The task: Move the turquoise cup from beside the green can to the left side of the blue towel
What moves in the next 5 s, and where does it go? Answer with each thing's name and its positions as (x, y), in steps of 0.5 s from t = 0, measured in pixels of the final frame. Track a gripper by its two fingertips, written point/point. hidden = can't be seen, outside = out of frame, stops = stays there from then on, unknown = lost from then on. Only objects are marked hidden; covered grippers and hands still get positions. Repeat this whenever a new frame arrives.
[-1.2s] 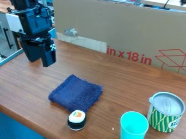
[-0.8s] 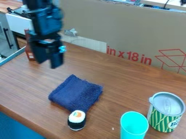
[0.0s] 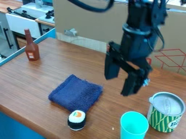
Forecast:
turquoise plastic cup: (133, 130) (133, 130) (131, 131) (129, 132) (128, 134) (129, 106) (104, 68) (61, 60) (37, 63) (29, 74) (28, 88)
black robot gripper: (112, 78)/(128, 94) (109, 96)/(124, 115) (112, 107)/(125, 128) (116, 114)/(127, 132) (119, 122)/(124, 129) (121, 94)/(124, 96) (94, 56)/(97, 58) (53, 51)/(55, 53) (30, 54)/(32, 56) (23, 66)/(24, 68) (22, 79)/(24, 81)

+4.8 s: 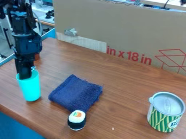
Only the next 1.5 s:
turquoise plastic cup: (29, 85) (26, 91) stops
black robot gripper: (24, 76)/(26, 78) (21, 79)/(23, 82) (21, 67)/(27, 74) (46, 57)/(54, 68)

